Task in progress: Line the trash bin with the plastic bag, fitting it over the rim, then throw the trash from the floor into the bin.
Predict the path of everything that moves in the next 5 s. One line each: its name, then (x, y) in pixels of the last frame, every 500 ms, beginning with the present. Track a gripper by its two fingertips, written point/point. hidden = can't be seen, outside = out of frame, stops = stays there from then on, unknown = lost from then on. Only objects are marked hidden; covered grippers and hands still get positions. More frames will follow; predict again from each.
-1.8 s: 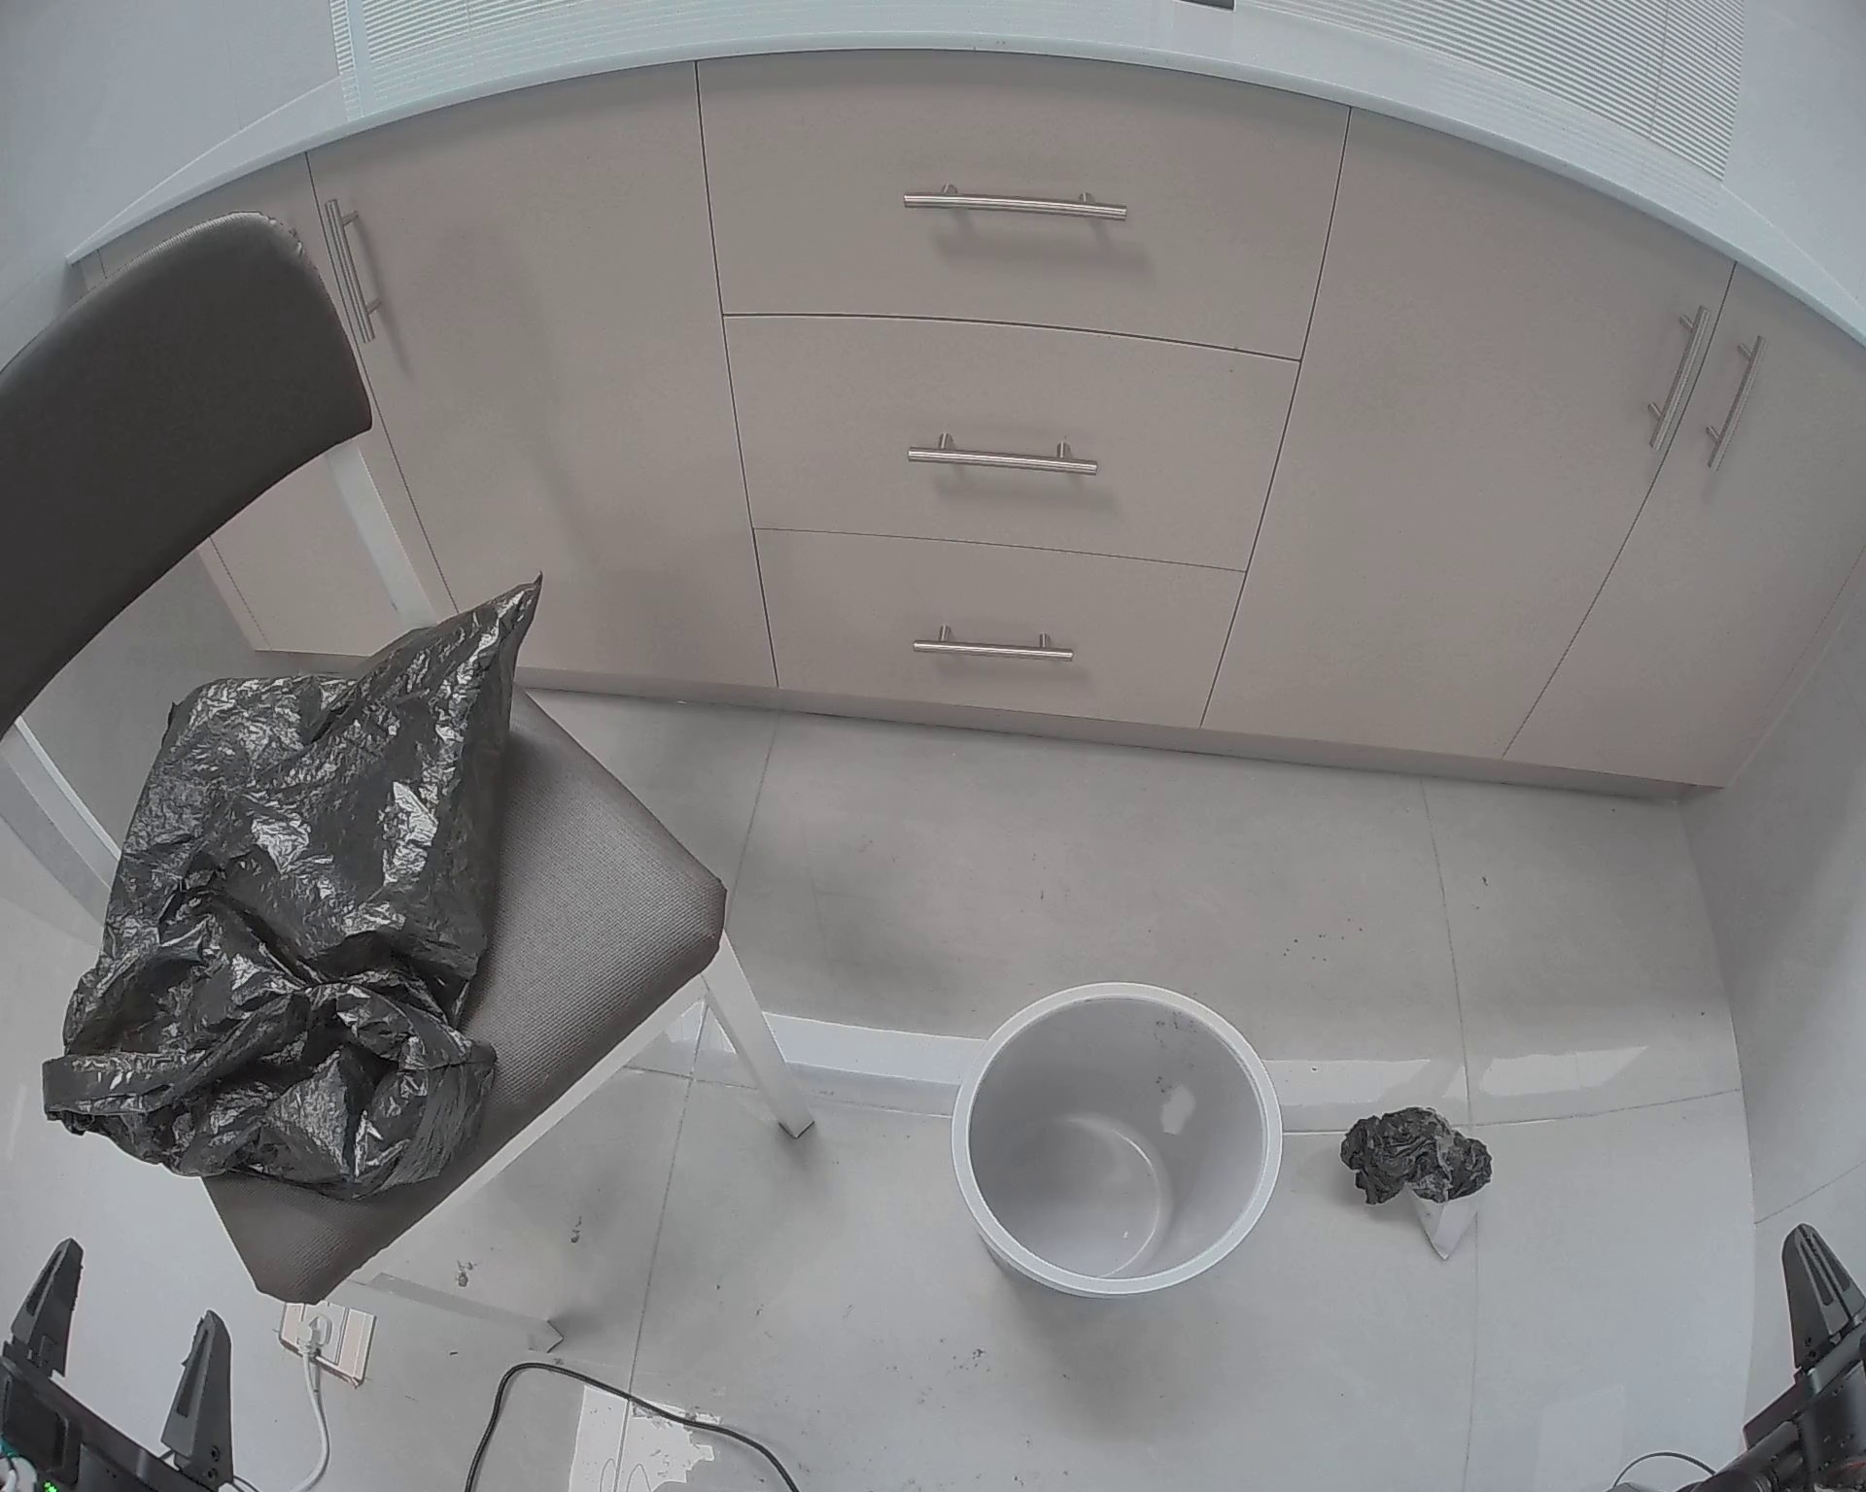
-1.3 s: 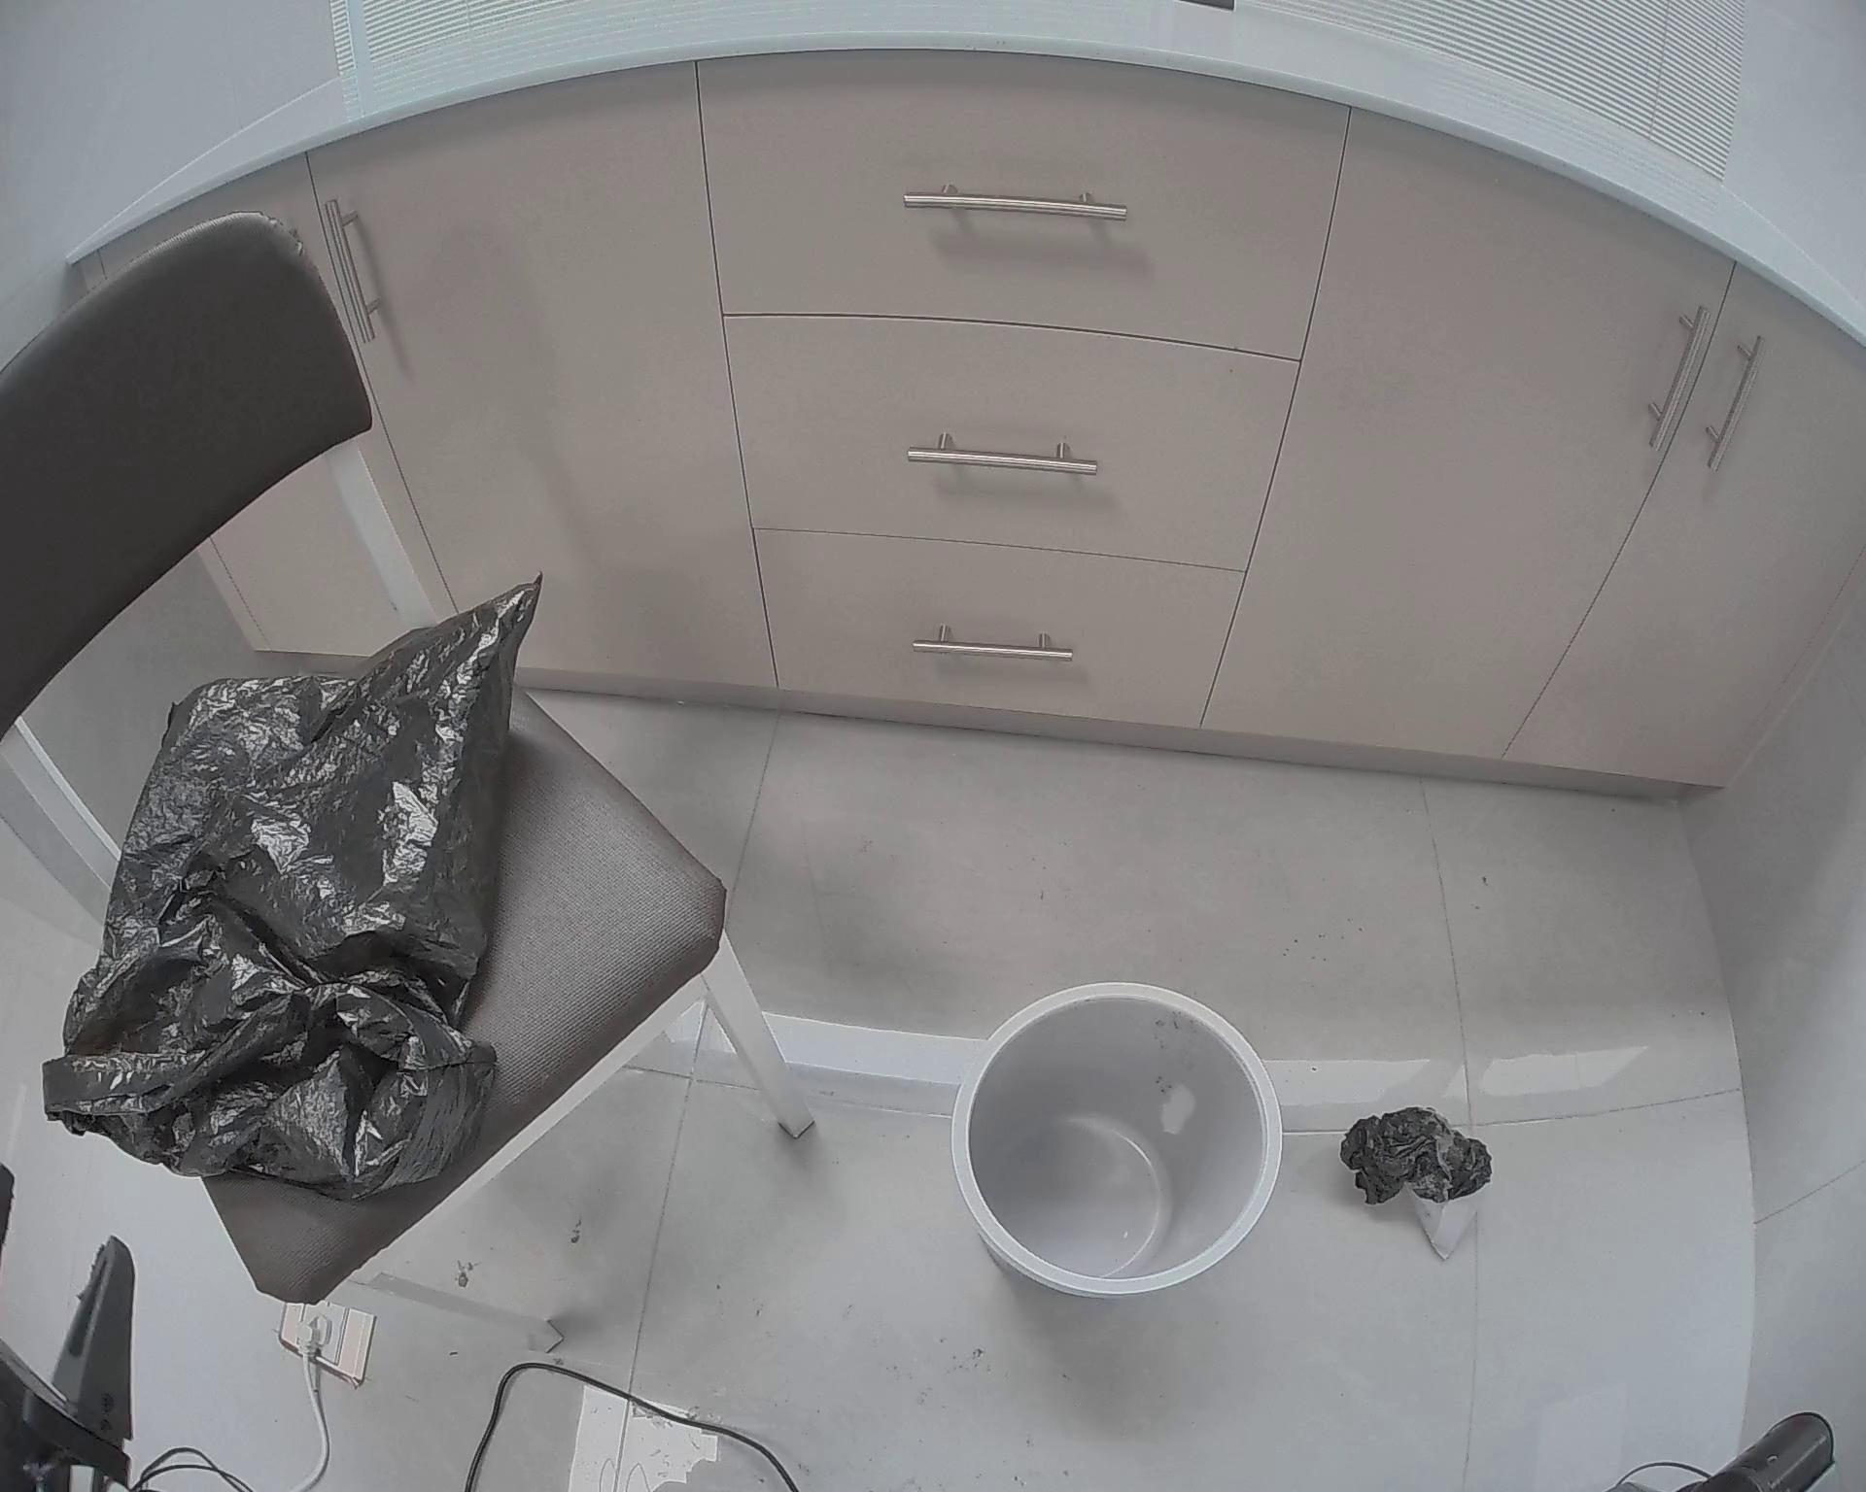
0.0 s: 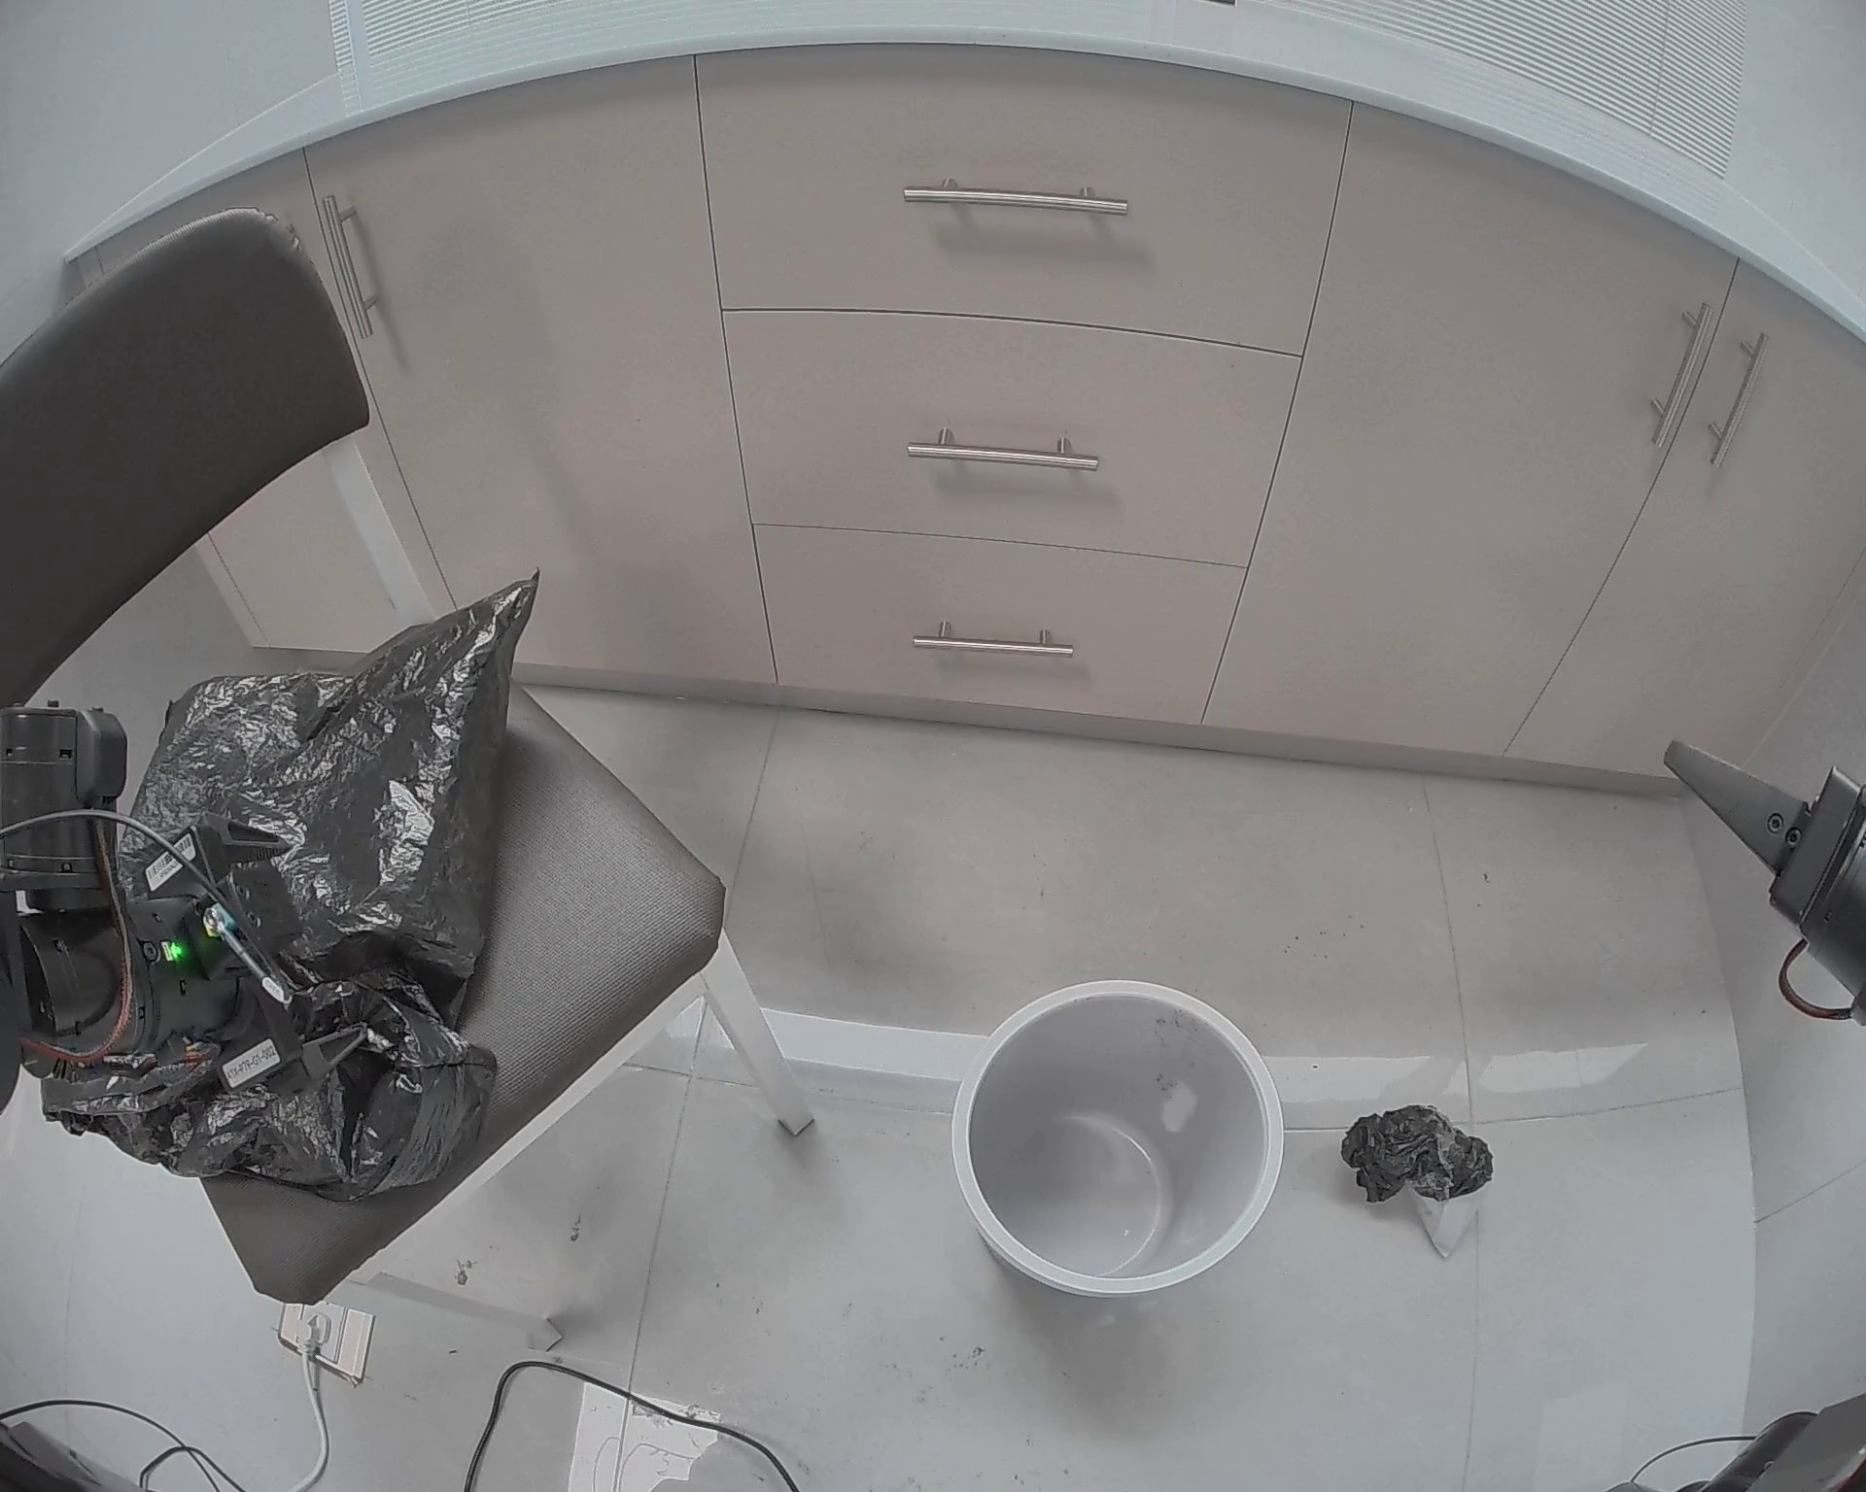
black plastic bag: (297, 909) (291, 912) (291, 912) (284, 893) (330, 855) (554, 776) (1023, 647) (1080, 707) (1047, 691) stops
robot's left gripper: (282, 853)/(356, 1025) (292, 902)/(362, 1070) (309, 897)/(377, 1057) (357, 955)/(361, 962) (389, 804)/(395, 807) (613, 544)/(619, 537) (892, 357)/(900, 348) (1028, 405)/(1037, 395) (1019, 417)/(1028, 408) (1025, 433)/(1033, 424) (1033, 462)/(1041, 452)
robot's right gripper: (1676, 743)/(1678, 746) (1664, 751)/(1667, 753) (1656, 757)/(1659, 759) (1656, 757)/(1658, 759) (1652, 764)/(1654, 766) (1568, 880)/(1571, 879) (1385, 1034)/(1390, 1030) (1248, 1149)/(1356, 1056) (1079, 1229)/(1215, 1115) (1019, 1021)/(1178, 930) (1033, 911)/(1202, 826)

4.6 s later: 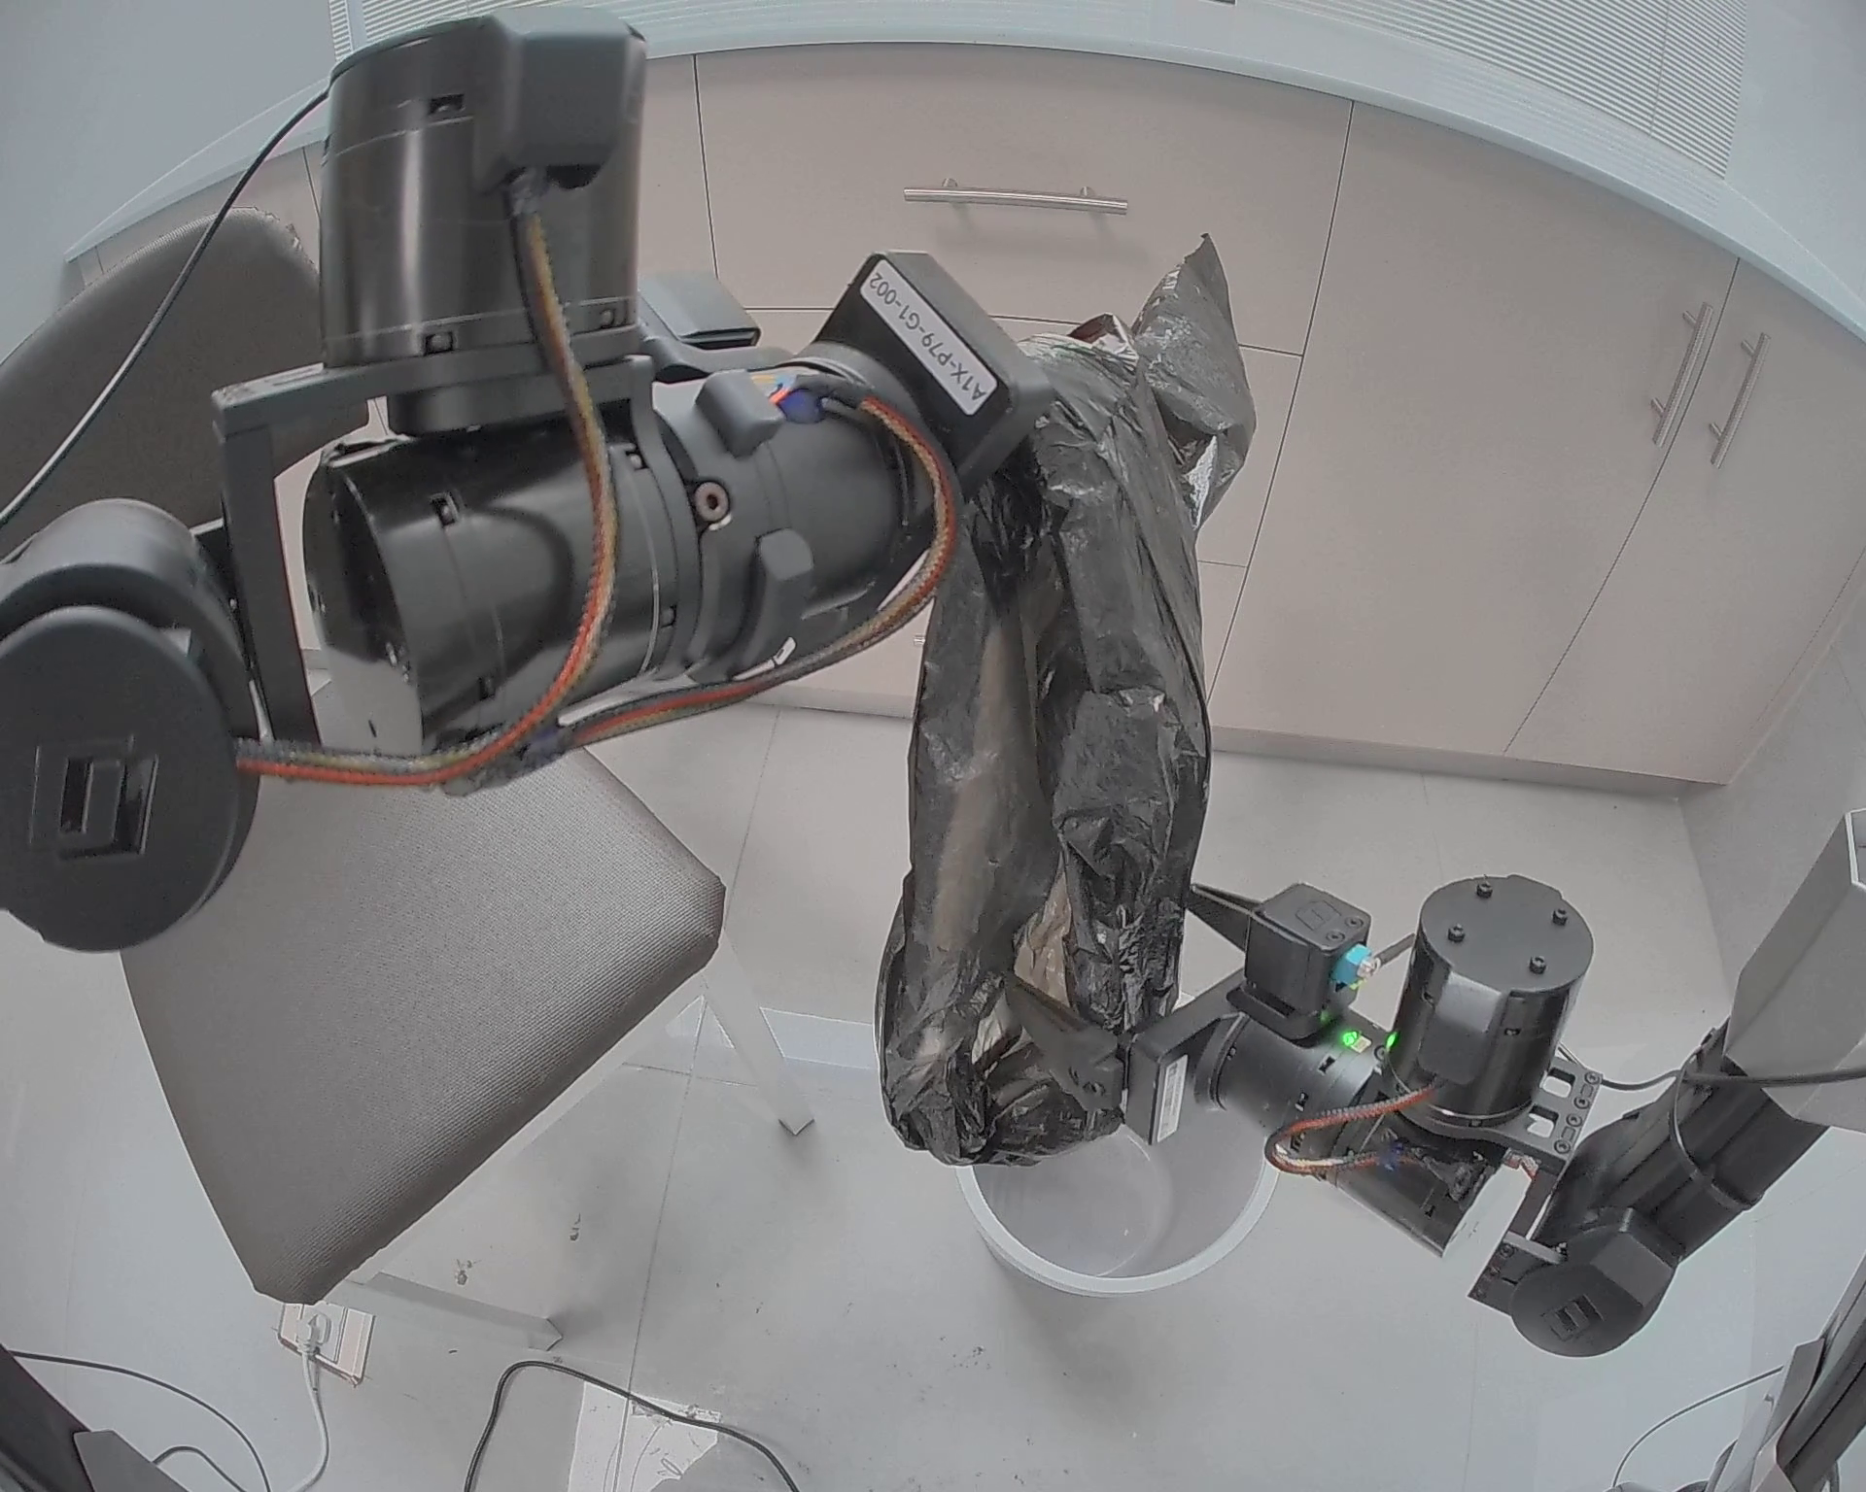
black plastic bag: (1055, 717) (1055, 699) (1101, 810) (1149, 914) (1191, 983) (1161, 996) (1108, 1051) (1075, 1075) (1062, 1091) (1072, 1107) (1088, 1113)
robot's left gripper: (1027, 439)/(1035, 429) (1029, 470)/(1037, 461) (1032, 594)/(1040, 586) (1038, 723)/(1047, 717) (1110, 814)/(1120, 809) (1100, 786)/(1111, 781) (1007, 878)/(1017, 874) (981, 882)/(989, 879) (976, 969)/(984, 968) (990, 1051)/(997, 1051) (999, 1082)/(1005, 1082)
robot's right gripper: (1017, 976)/(1180, 890) (1038, 898)/(1208, 815) (1186, 813)/(1194, 809) (1301, 941)/(1308, 938) (1306, 1050)/(1312, 1046) (1253, 1075)/(1260, 1070) (1207, 1142)/(1213, 1138) (1181, 1091)/(1187, 1088) (1168, 1105)/(1173, 1103) (1220, 1142)/(1226, 1140) (1269, 1129)/(1275, 1128)

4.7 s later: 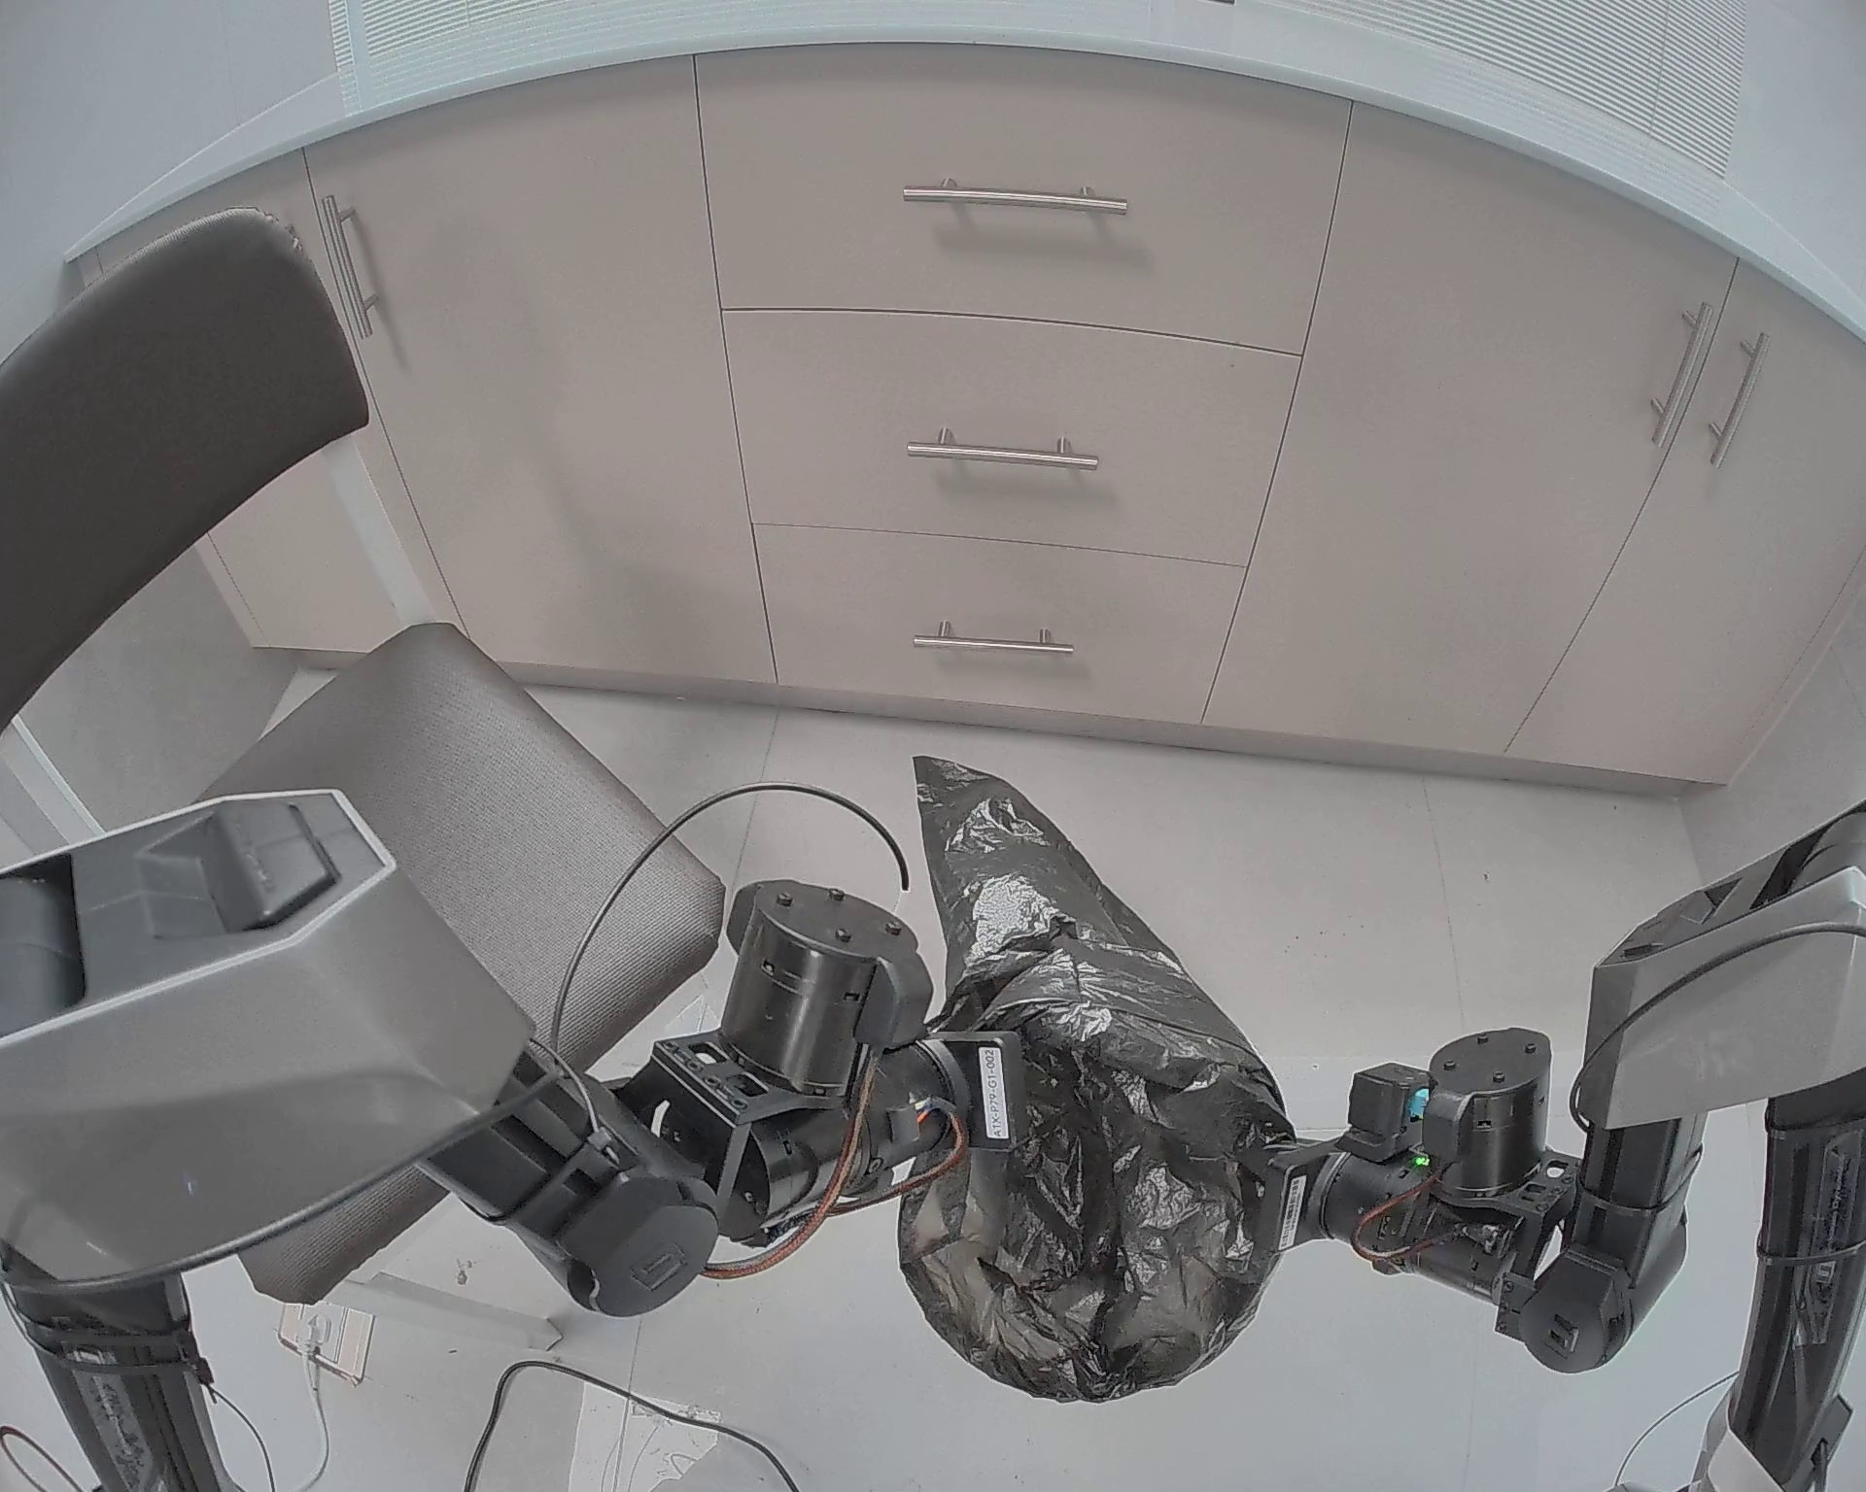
robot's left gripper: (1000, 1049)/(1007, 1049) (985, 1127)/(992, 1128) (978, 1155)/(984, 1156) (1006, 1161)/(1012, 1162) (1007, 1180)/(1013, 1181) stops
robot's right gripper: (1240, 1135)/(1245, 1134) (1285, 1127)/(1291, 1126) (1291, 1125)/(1296, 1124) (1285, 1119)/(1305, 1115) (1193, 1112)/(1310, 1070) (1123, 950)/(1258, 899) (949, 744)/(1099, 697) (872, 817)/(1015, 765) (912, 861)/(1050, 813) (930, 891)/(1064, 844) (945, 892)/(1081, 848)

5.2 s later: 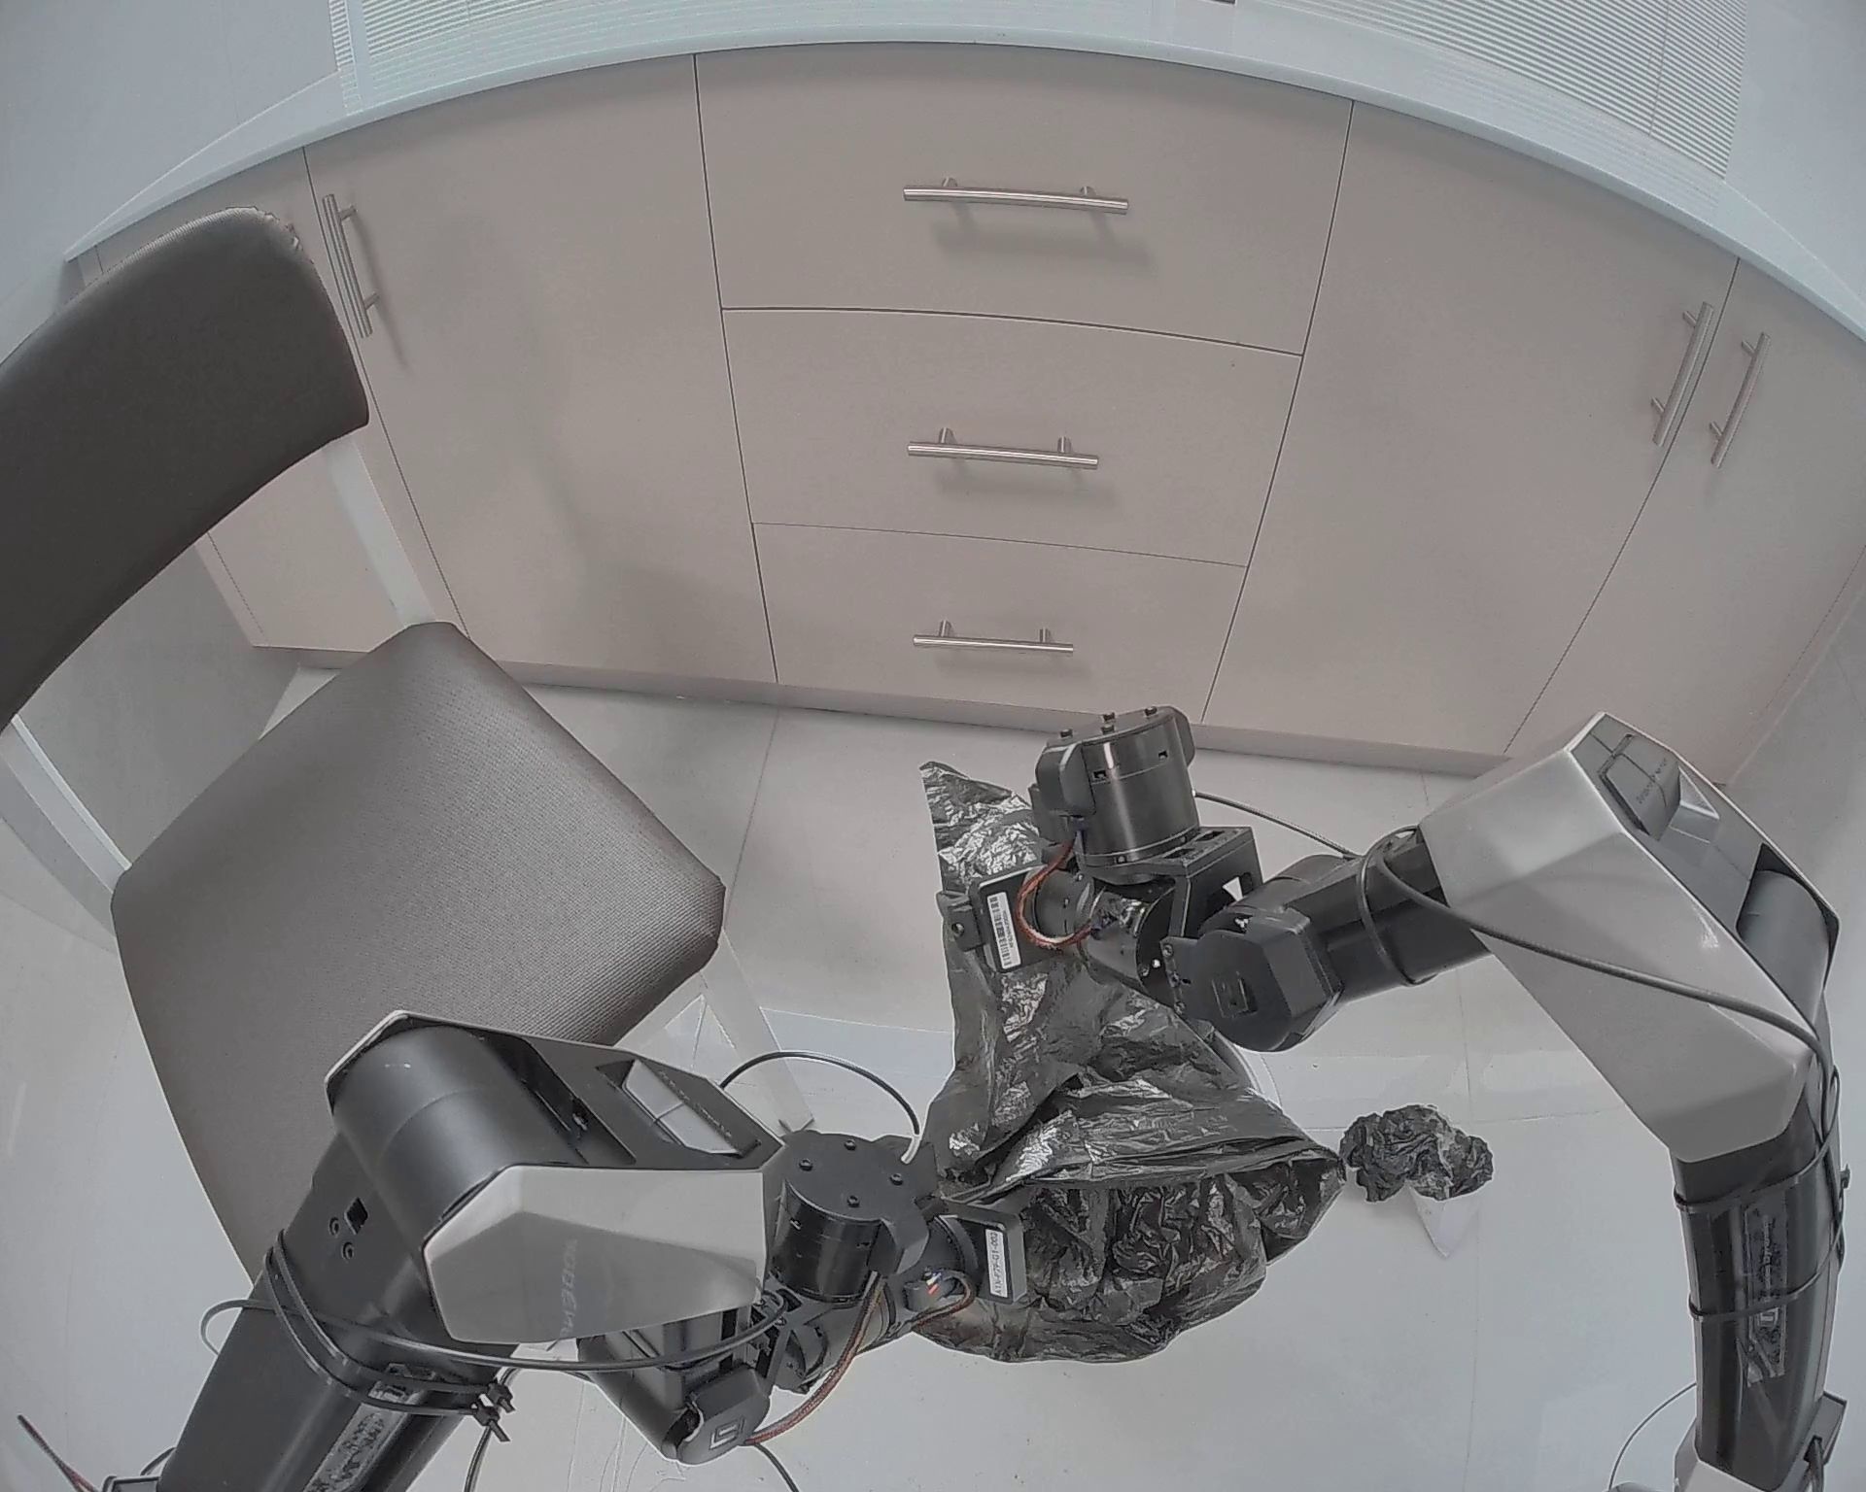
black plastic bag: (1099, 1107) (1103, 1115) (1109, 1131) (1115, 1155) (1121, 1169) (1123, 1176) (1120, 1181) (1118, 1186) stops
robot's right gripper: (950, 891)/(1087, 847) (1020, 882)/(1026, 880) (1052, 930)/(1058, 929) (1060, 1029)/(1065, 1027) (1110, 1099)/(1116, 1098) (1107, 1108)/(1112, 1107) (1079, 1120)/(1140, 1106) (1058, 1126)/(1180, 1104) (1065, 1040)/(1193, 1022) (1079, 919)/(1085, 918) (1053, 997)/(1058, 996)

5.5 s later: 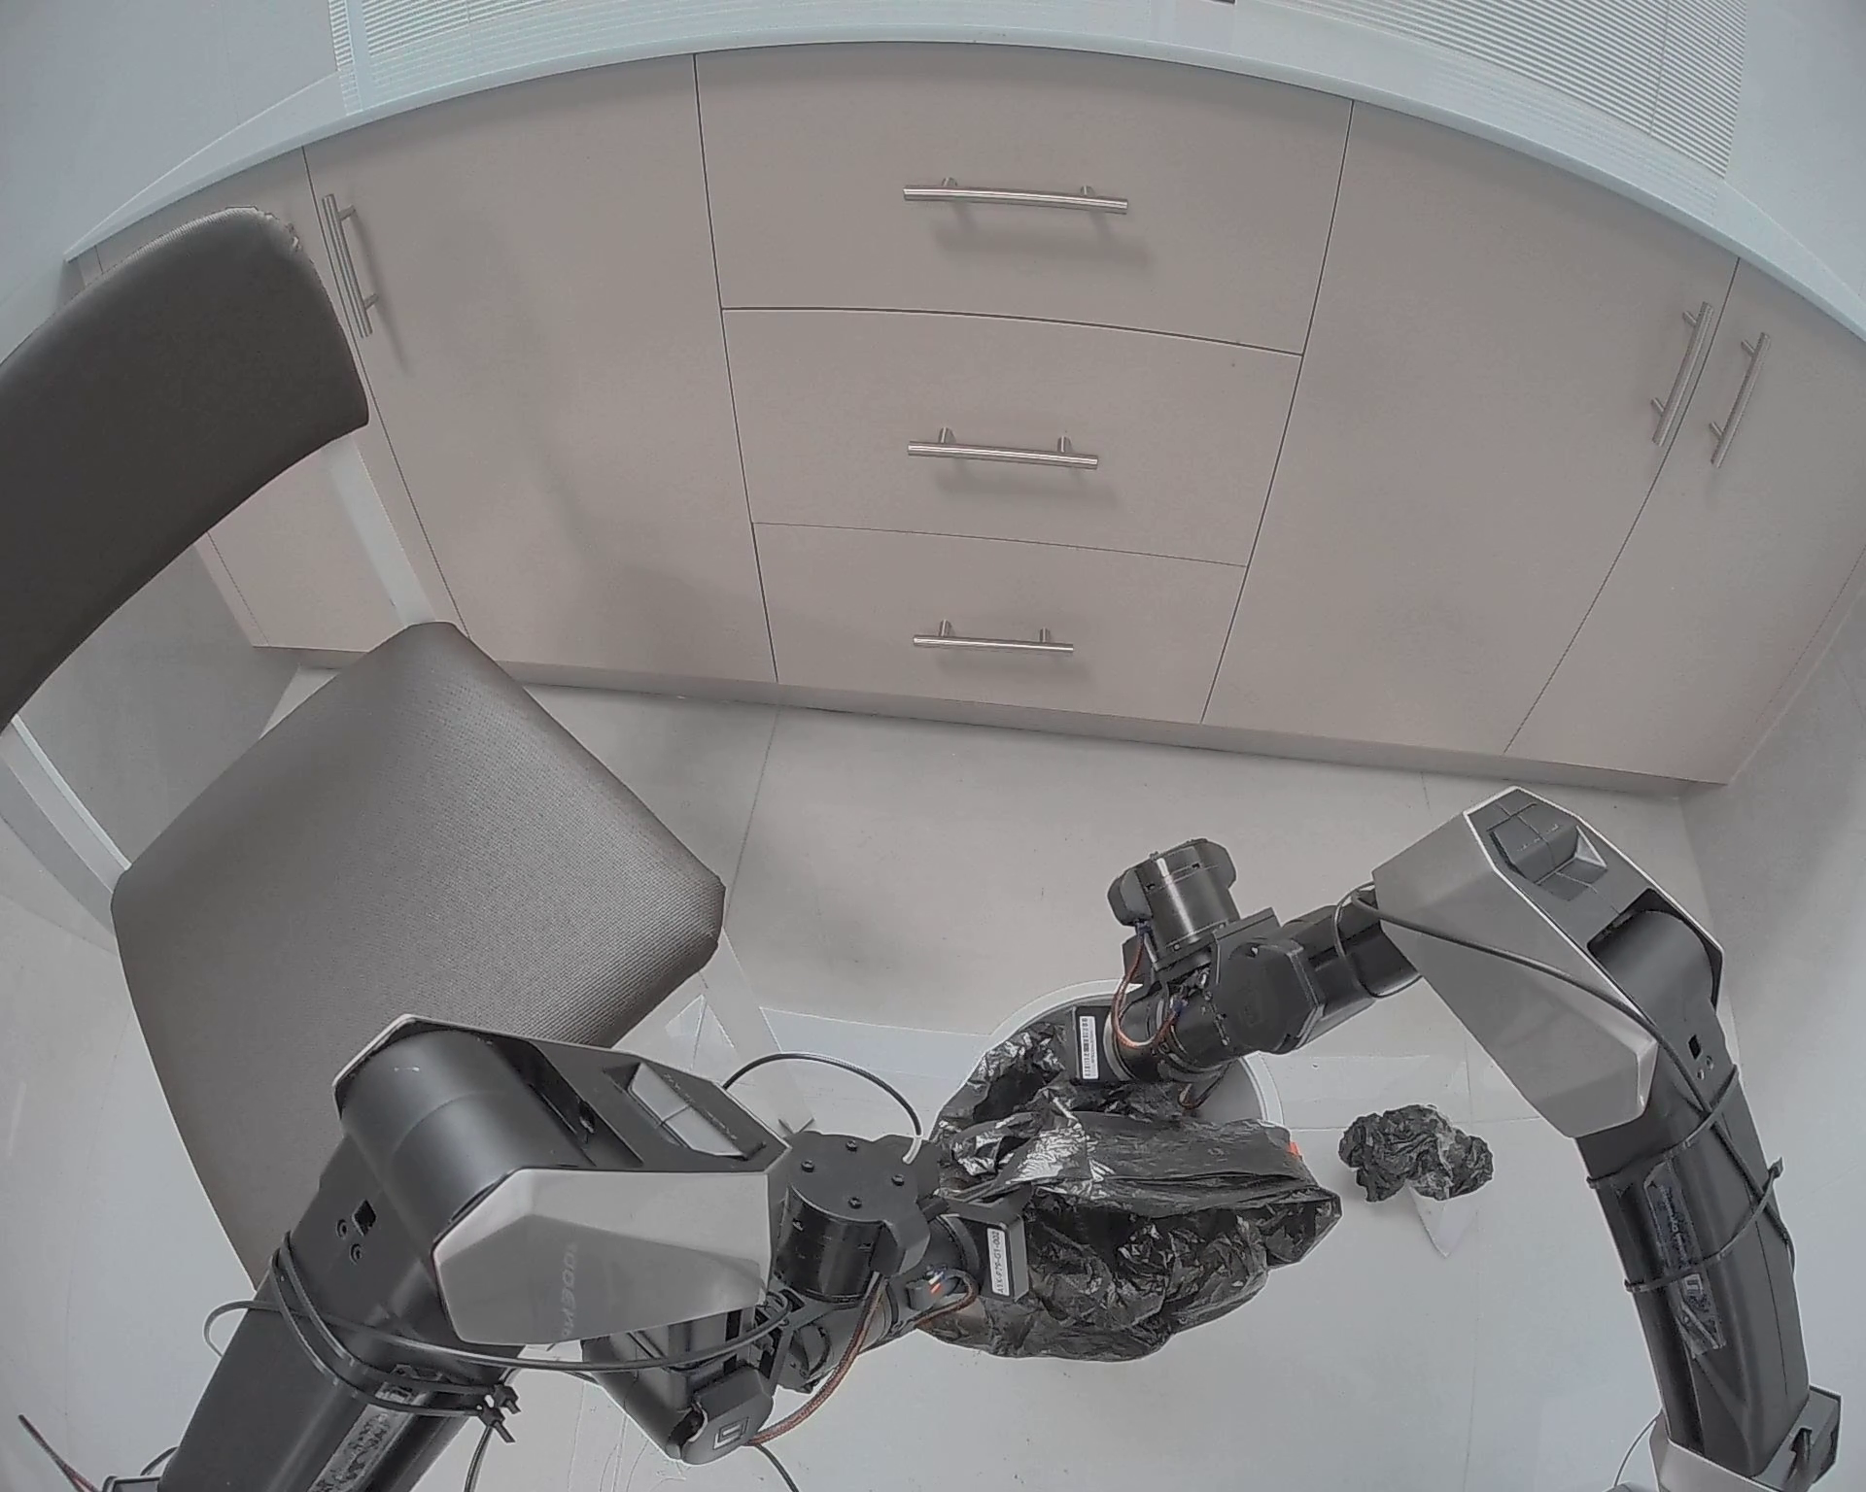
robot's left gripper: (1019, 1184)/(1025, 1185) (1020, 1183)/(1026, 1184) (1017, 1185)/(1023, 1187) (1017, 1185)/(1024, 1186) (1016, 1187)/(1022, 1188) (1015, 1187)/(1022, 1188) (1016, 1185)/(1022, 1185) (1019, 1144)/(1025, 1145) (1023, 1131)/(1029, 1132) stops
robot's right gripper: (1085, 1060)/(1090, 1060) (1085, 1047)/(1091, 1047) (1134, 953)/(1139, 953) (1203, 1060)/(1239, 1046) (1183, 1187)/(1308, 1111) (1188, 1241)/(1313, 1158) (1182, 1224)/(1304, 1147) (1163, 1147)/(1289, 1086) (1172, 1080)/(1298, 1030) (1187, 1027)/(1311, 986) (1186, 1007)/(1308, 971)

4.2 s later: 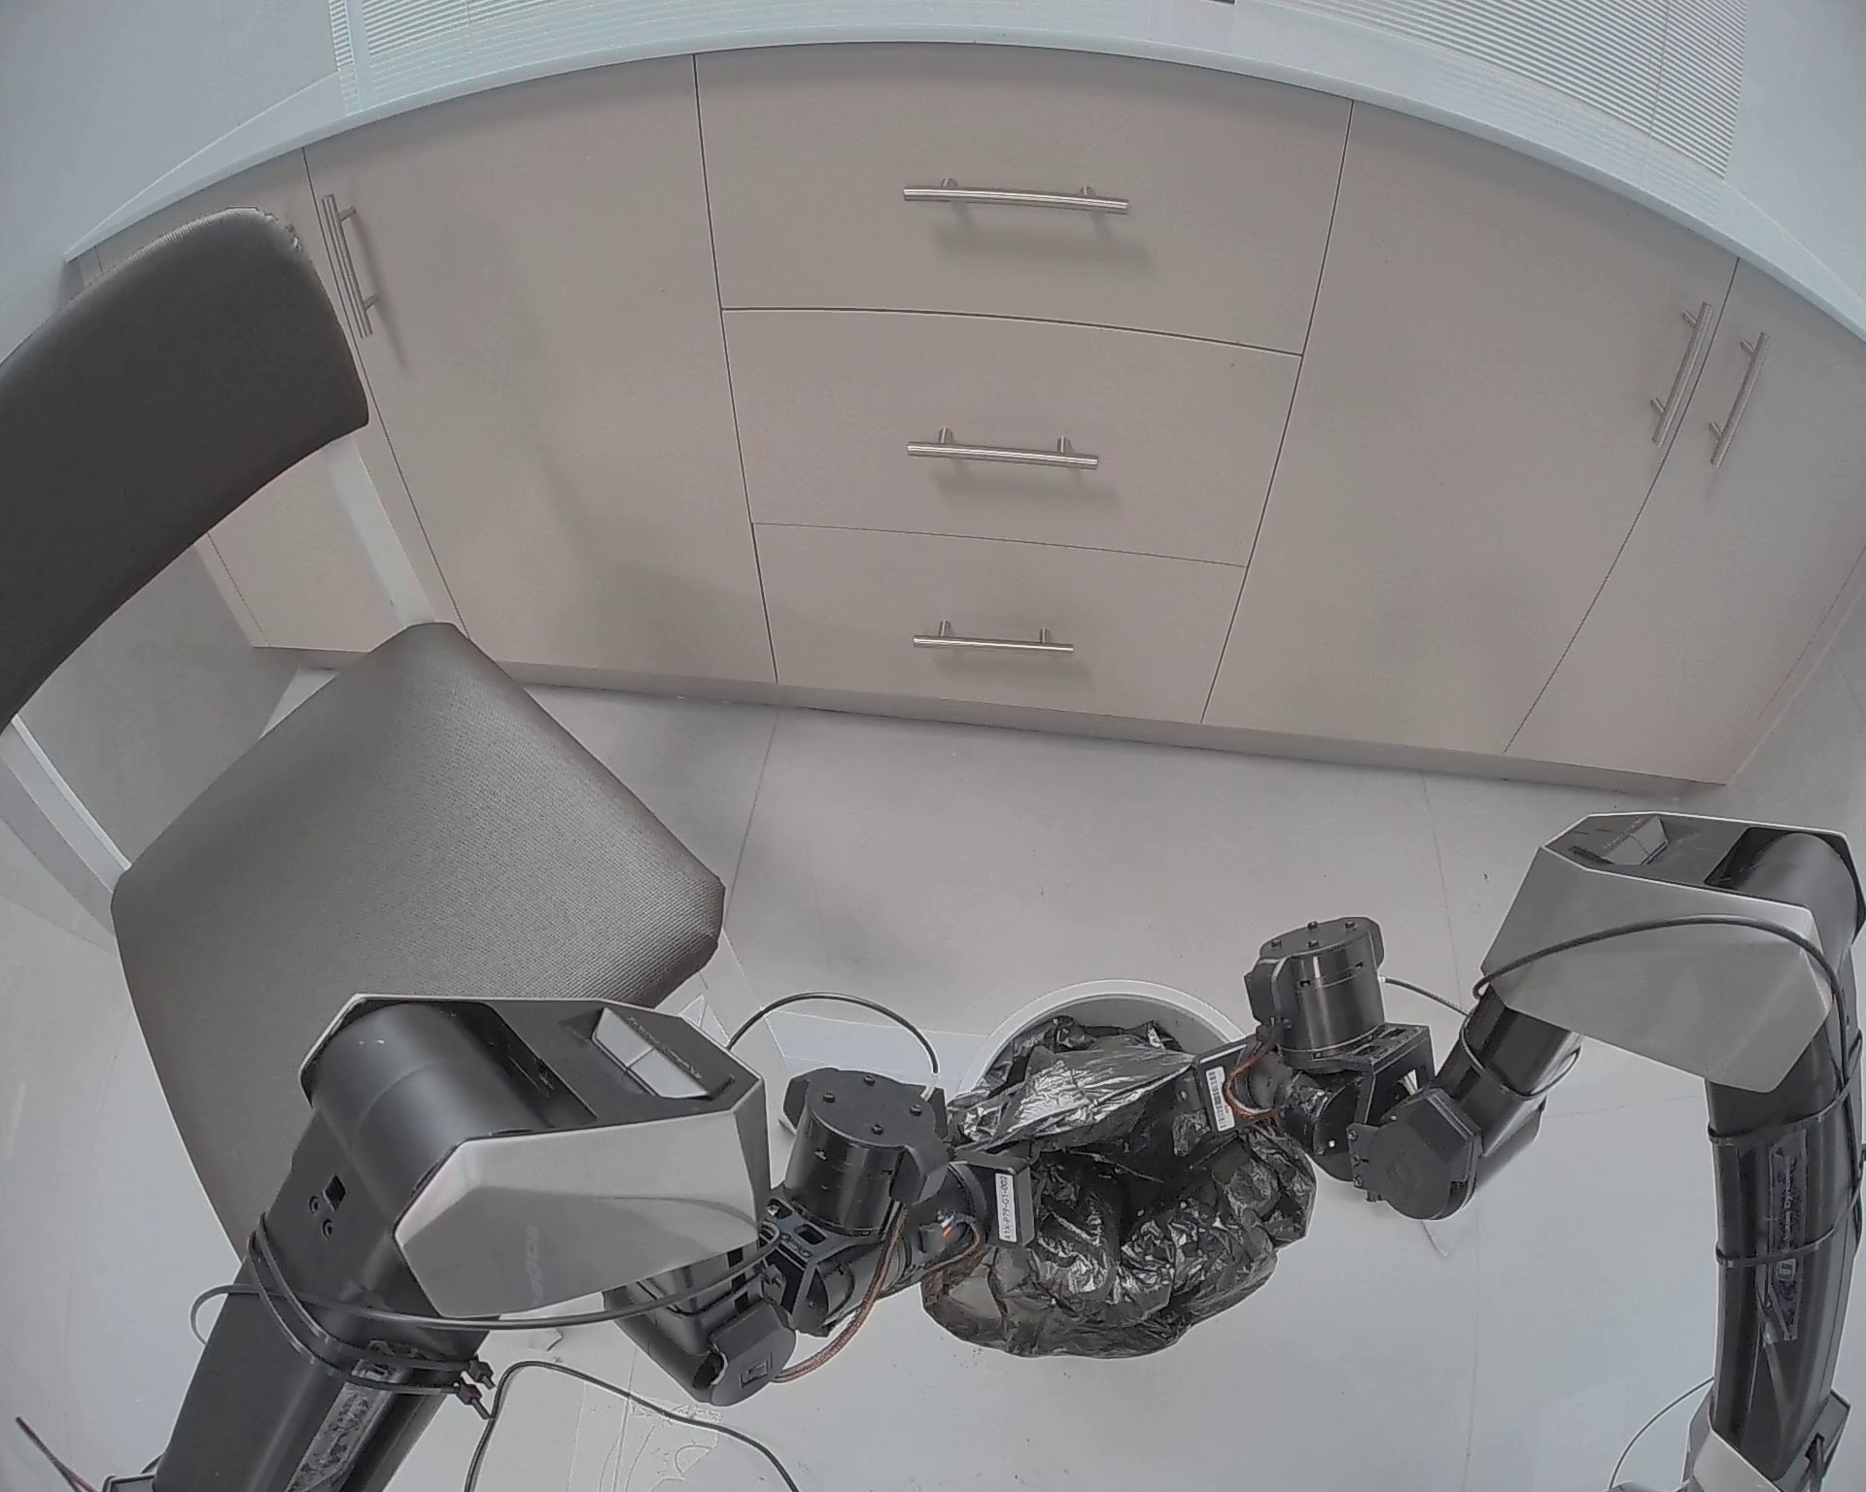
black plastic bag: (1117, 1189) (1121, 1184) (1126, 1179) (1131, 1174) (1129, 1170) (1128, 1169) (1128, 1162) (1128, 1154) stops
robot's left gripper: (1018, 1140)/(1024, 1141) (1023, 1126)/(1030, 1127) (1028, 1107)/(1035, 1108) (1031, 1100)/(1037, 1101) (944, 1075)/(1085, 1099) (910, 1053)/(1051, 1086) (905, 1077)/(1042, 1111) (872, 1029)/(1010, 1055) (858, 1024)/(993, 1054) (835, 1021)/(967, 1050) (829, 1041)/(958, 1074)
robot's right gripper: (1183, 1052)/(1309, 1005) (1182, 1017)/(1305, 977) (1190, 997)/(1312, 963) (1184, 991)/(1306, 958) (1180, 985)/(1302, 952) (1177, 984)/(1300, 952) (1175, 977)/(1298, 946) (1166, 960)/(1288, 933) (1156, 943)/(1276, 920) (1148, 949)/(1266, 927) (1144, 951)/(1261, 928)

